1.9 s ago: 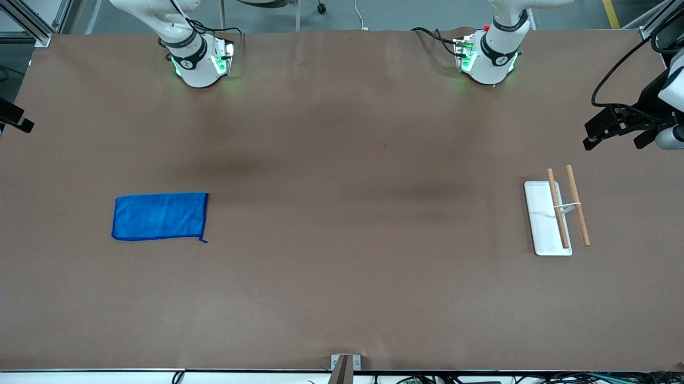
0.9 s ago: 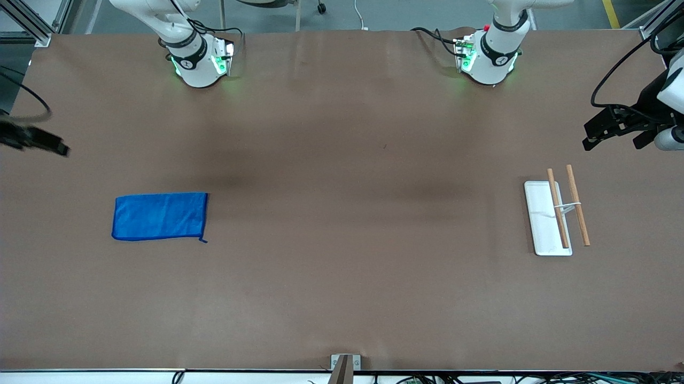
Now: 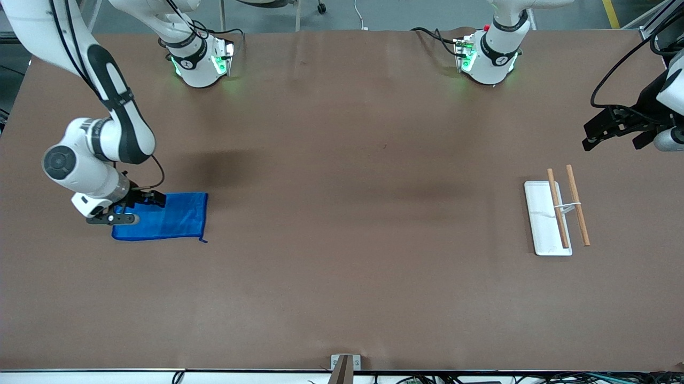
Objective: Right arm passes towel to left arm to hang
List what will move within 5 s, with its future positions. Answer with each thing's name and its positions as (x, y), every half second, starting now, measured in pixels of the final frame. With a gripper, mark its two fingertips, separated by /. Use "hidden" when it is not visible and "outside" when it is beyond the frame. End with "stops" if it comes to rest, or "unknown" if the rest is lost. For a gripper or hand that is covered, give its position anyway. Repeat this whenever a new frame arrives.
blue towel: (159, 217) (159, 217) (159, 217) (159, 217) (175, 217) (206, 214) (272, 202) (314, 180) (355, 159) (379, 146) (379, 146)
robot's left gripper: (587, 147)/(633, 145) (587, 147)/(633, 145) (587, 147)/(632, 146) (587, 147)/(632, 146) (586, 147)/(631, 145) (585, 147)/(630, 146) (584, 148)/(629, 146) (583, 148)/(628, 146) (574, 144)/(620, 144) (551, 135)/(594, 140) (531, 118)/(560, 133)
robot's right gripper: (133, 205)/(161, 204) (142, 211)/(169, 209) (149, 212)/(166, 211) (156, 212)/(158, 212) (157, 209)/(159, 209) (187, 208)/(189, 208) (266, 192)/(267, 192) (336, 162)/(337, 161) (372, 139)/(373, 138) stops

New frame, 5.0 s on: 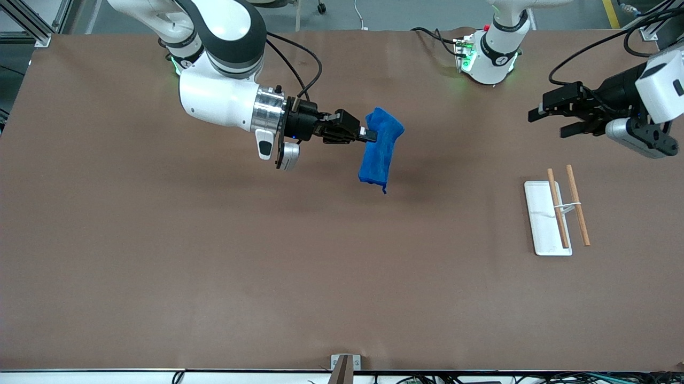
blue towel: (379, 146) (379, 146) (382, 146) (384, 144) (384, 142) (385, 141) (387, 140) (391, 141) (430, 162) (488, 195) (536, 193)
robot's left gripper: (531, 118)/(560, 133) (510, 111)/(520, 129) (467, 114)/(467, 131) (425, 135)/(423, 146) (407, 138)/(406, 147) (391, 132)/(392, 142) (392, 138)/(392, 141) (405, 144)/(405, 145) (421, 148)/(421, 148) (497, 172)/(497, 172) (586, 178)/(587, 179)
robot's right gripper: (375, 138)/(376, 137) (375, 138)/(377, 137) (377, 136)/(378, 135) (385, 126)/(386, 124) (385, 126)/(386, 124) (385, 126)/(386, 124) (385, 126)/(386, 124) (385, 126)/(386, 124) (376, 136)/(385, 124) (317, 182)/(336, 162) (225, 226)/(248, 213)

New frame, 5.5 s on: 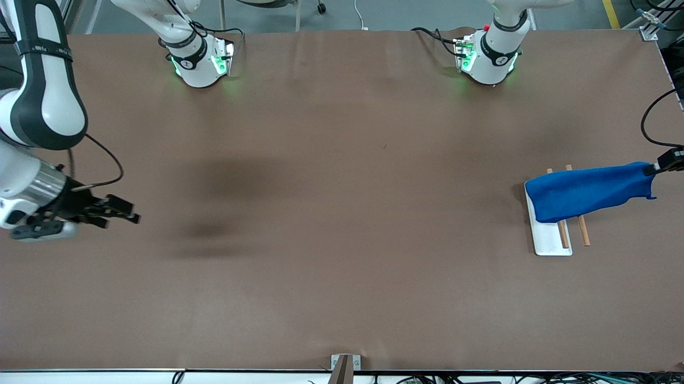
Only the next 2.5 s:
blue towel: (586, 191) (554, 196) stops
robot's left gripper: (645, 172)/(645, 172) (647, 174)/(652, 174) (635, 183)/(659, 182) (596, 181)/(630, 178) (594, 161)/(635, 158) (617, 134)/(663, 130)
robot's right gripper: (106, 224)/(136, 220) (42, 183)/(78, 187) outside/(36, 144) outside/(40, 138) outside/(39, 137) (2, 128)/(44, 137)

